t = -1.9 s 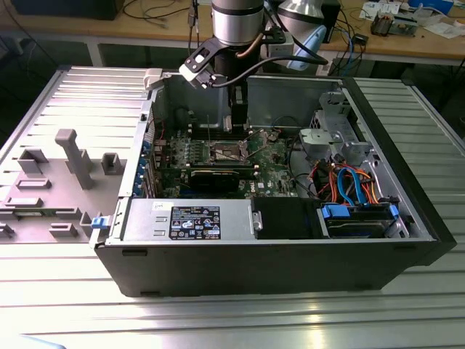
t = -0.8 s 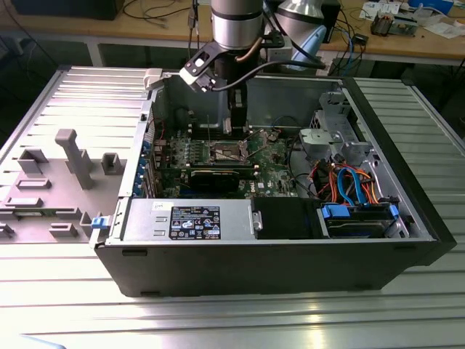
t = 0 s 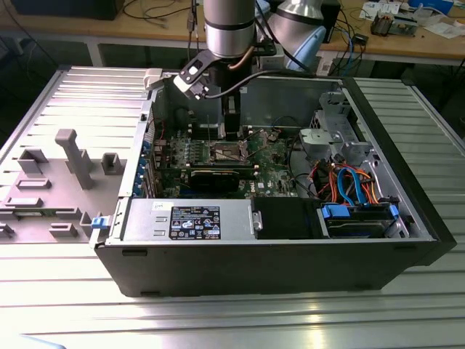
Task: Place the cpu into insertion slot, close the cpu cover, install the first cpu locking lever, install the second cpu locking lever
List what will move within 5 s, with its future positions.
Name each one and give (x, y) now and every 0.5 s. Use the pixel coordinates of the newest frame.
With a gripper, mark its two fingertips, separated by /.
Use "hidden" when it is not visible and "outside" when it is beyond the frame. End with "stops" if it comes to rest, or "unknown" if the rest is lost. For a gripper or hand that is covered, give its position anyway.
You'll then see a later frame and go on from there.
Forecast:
square silver CPU chip: (231, 136) (230, 138) (230, 138) (229, 139) (229, 140) (228, 142) (228, 143) stops
gripper: (231, 140)/(229, 126) (230, 142)/(228, 127) (230, 142)/(228, 127) (230, 142)/(228, 127) (230, 143)/(228, 129) (229, 144)/(228, 131) (229, 147)/(228, 133) stops

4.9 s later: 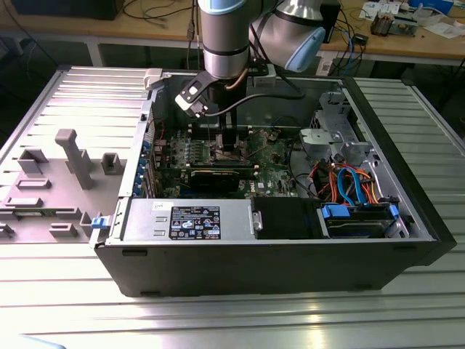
gripper: (229, 150)/(228, 136) (229, 153)/(227, 139) (229, 153)/(227, 139) (229, 153)/(227, 139) (228, 155)/(227, 141) (228, 155)/(227, 142) (228, 157)/(227, 144) stops

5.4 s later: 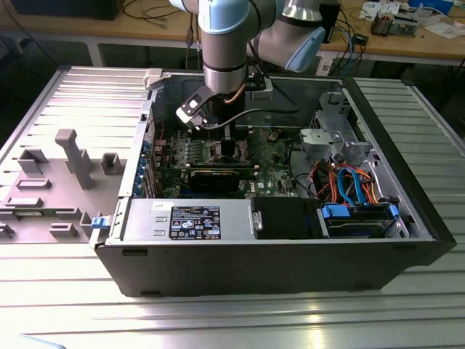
gripper: (228, 160)/(227, 147) (228, 161)/(227, 145) (228, 161)/(227, 144) (228, 158)/(226, 140) (226, 155)/(225, 137) (227, 154)/(225, 136) (227, 153)/(226, 136) (226, 148)/(226, 144) stops

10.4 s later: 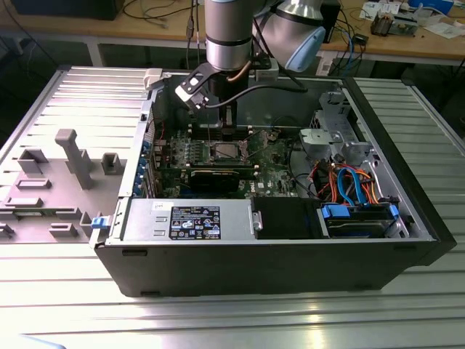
gripper: (227, 140)/(227, 140) (228, 138)/(228, 138) (228, 136)/(228, 136) (228, 136)/(228, 135) (228, 135)/(228, 135) (228, 135)/(228, 135) (228, 134)/(228, 134) (228, 133)/(228, 133) stops

